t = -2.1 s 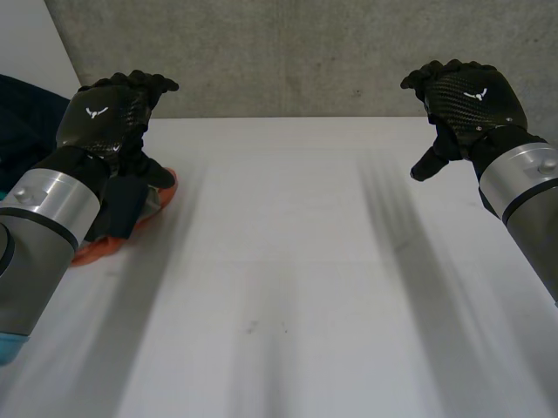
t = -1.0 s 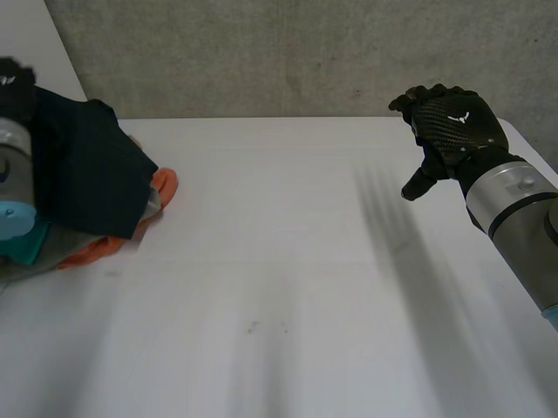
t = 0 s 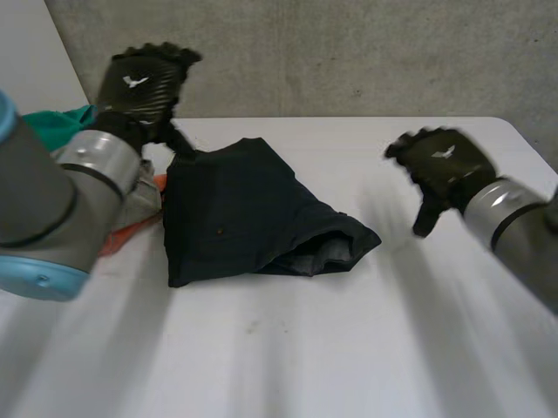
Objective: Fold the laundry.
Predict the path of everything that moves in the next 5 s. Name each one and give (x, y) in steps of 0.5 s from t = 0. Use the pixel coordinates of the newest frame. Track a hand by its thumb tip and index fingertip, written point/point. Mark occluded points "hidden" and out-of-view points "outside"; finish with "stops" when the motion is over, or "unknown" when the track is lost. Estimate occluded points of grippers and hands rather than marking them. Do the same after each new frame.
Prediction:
dark navy shorts: (255, 218) (255, 218) (342, 214) (347, 209) (349, 207) (363, 203) (368, 203) (366, 194) (301, 153) (269, 175) (288, 249)
left robot hand: (190, 157)/(199, 57) (174, 233)/(194, 190) (176, 191)/(202, 127) (200, 209)/(225, 156) (222, 216)/(244, 174) (212, 172)/(234, 132) (220, 206)/(242, 149) (221, 198)/(237, 158) outside outside (205, 131)/(215, 43)
right robot hand: (418, 233)/(387, 154) (350, 266)/(331, 219) (455, 161)/(438, 126) (447, 225)/(429, 160) (375, 283)/(360, 229) (380, 218)/(364, 179) (390, 174)/(370, 135) (404, 161)/(383, 122) outside outside (412, 173)/(389, 96)

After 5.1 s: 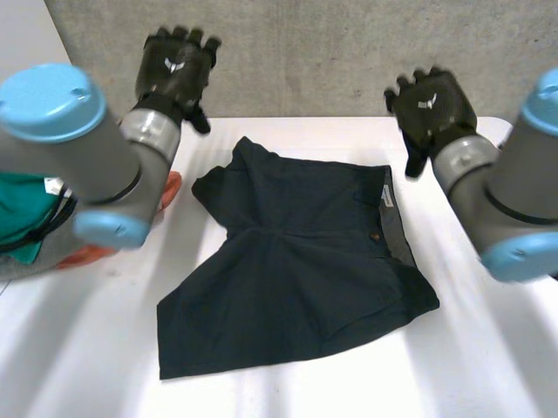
dark navy shorts: (292, 264) (292, 264) (292, 264) (294, 257) (291, 242) (304, 262) (315, 253) (325, 233) (327, 230) (344, 231) (352, 233)
left robot hand: (205, 131)/(215, 43) (198, 249)/(215, 177) (192, 368)/(215, 312) (179, 341)/(202, 292) (185, 277)/(203, 234) (188, 350)/(212, 302) (210, 295)/(233, 247) (238, 197)/(256, 153) (232, 197)/(253, 135) (235, 219)/(255, 143) (221, 221)/(239, 139)
right robot hand: (412, 173)/(389, 96) (419, 235)/(391, 174) (427, 296)/(393, 253) (445, 306)/(403, 255) (413, 327)/(384, 267) (444, 320)/(412, 273) (440, 272)/(414, 231) (423, 214)/(405, 176) (434, 234)/(413, 188) (461, 246)/(444, 203) (391, 241)/(372, 205)

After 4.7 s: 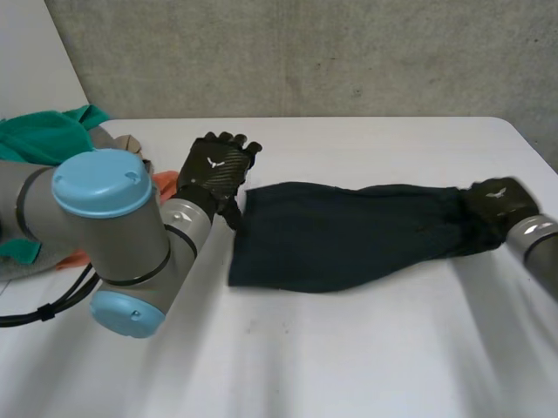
dark navy shorts: (356, 232) (349, 233) (318, 244) (316, 245) (316, 247) (316, 247) (329, 238) (403, 192) (511, 166) (518, 171) (525, 176)
left robot hand: (240, 228)/(258, 147) (209, 217)/(227, 134) (211, 181)/(224, 98) (253, 248)/(269, 180) (258, 251)/(284, 181) (288, 237)/(344, 157) (287, 240)/(343, 160) (286, 227)/(344, 147) (268, 213)/(321, 135) (167, 188)/(201, 128) (66, 162)/(81, 120)
right robot hand: (475, 244)/(462, 205) (336, 239)/(311, 205) (307, 239)/(271, 161) (351, 251)/(331, 188) (371, 243)/(352, 172) (366, 309)/(350, 235) (373, 264)/(364, 226) (445, 207)/(436, 168) (539, 186)/(535, 145) (490, 210)/(474, 153) (441, 234)/(413, 161)

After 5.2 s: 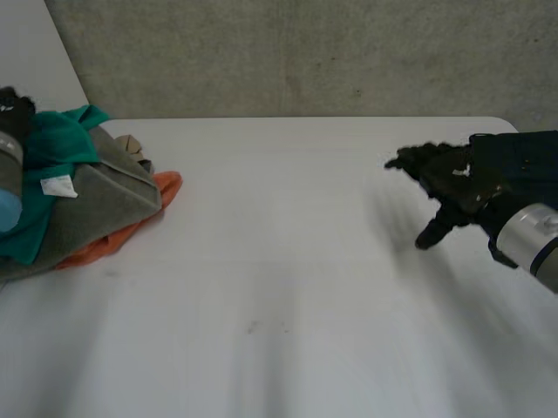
green towel: (35, 176) (86, 128) (166, 169) (233, 215) (259, 246) (252, 243) (253, 238) (270, 245) (294, 258) (324, 288) (313, 259)
left robot hand: (26, 152)/(33, 118) (119, 74)/(129, 46) (292, 147)/(309, 110) (312, 182)/(327, 123) (157, 185)/(168, 115) (102, 199)/(117, 161) (102, 169)/(117, 130) (116, 179)/(132, 138) (134, 205)/(151, 165) (158, 262)/(175, 210) (151, 199)/(170, 147)
right robot hand: (421, 244)/(388, 165) (443, 243)/(413, 166) (458, 238)/(436, 161) (462, 246)/(440, 169) (434, 279)/(405, 208) (403, 306)/(375, 252) (434, 301)/(406, 248) (474, 299)/(443, 245) (518, 289)/(482, 246) (509, 282)/(475, 223) (448, 273)/(423, 218)

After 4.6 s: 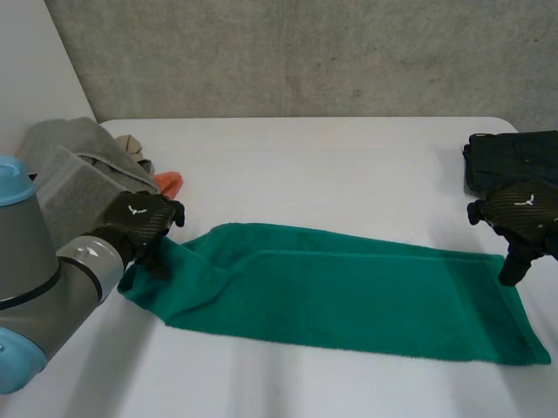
green towel: (330, 294) (309, 250) (288, 206) (293, 231) (289, 250) (259, 190) (268, 236) (325, 145) (339, 120) (316, 212) (310, 226)
left robot hand: (163, 274)/(180, 219) (148, 181)/(167, 129) (133, 87)/(153, 39) (117, 138)/(135, 91) (134, 145)/(153, 105) (110, 55)/(131, 15) (137, 130)/(157, 90) outside outside (148, 132)/(164, 91) (153, 165)/(169, 126)
right robot hand: (507, 280)/(473, 218) (433, 271)/(411, 218) (359, 261)/(349, 218) (454, 222)/(435, 195) (431, 290)/(389, 223) (361, 279)/(337, 223) (408, 280)/(395, 259) (463, 138)/(453, 119) (461, 111)/(446, 73) (437, 240)/(407, 169) (420, 264)/(373, 217)

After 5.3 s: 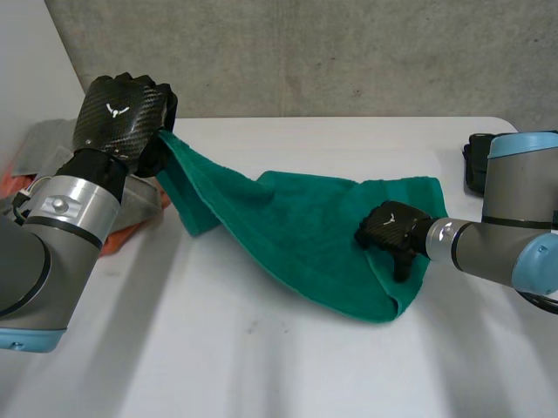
green towel: (310, 227) (310, 226) (342, 261) (328, 120) (321, 97) (329, 226) (342, 266) (337, 250) (336, 246) stops
left robot hand: (153, 169)/(169, 130) (152, 166)/(167, 127) (134, 277)/(154, 243) outside (126, 92)/(139, 75) (150, 254)/(167, 222) (147, 287)/(168, 246) (176, 232)/(192, 174) (185, 233)/(201, 164) (183, 240)/(200, 165) (182, 244)/(200, 168)
right robot hand: (400, 278)/(360, 242) (413, 251)/(388, 231) (532, 287)/(509, 262) outside outside (517, 252)/(499, 224) (541, 273)/(520, 238) (501, 226)/(479, 170) (506, 258)/(486, 204) (539, 262)/(527, 232) (537, 286)/(513, 235)

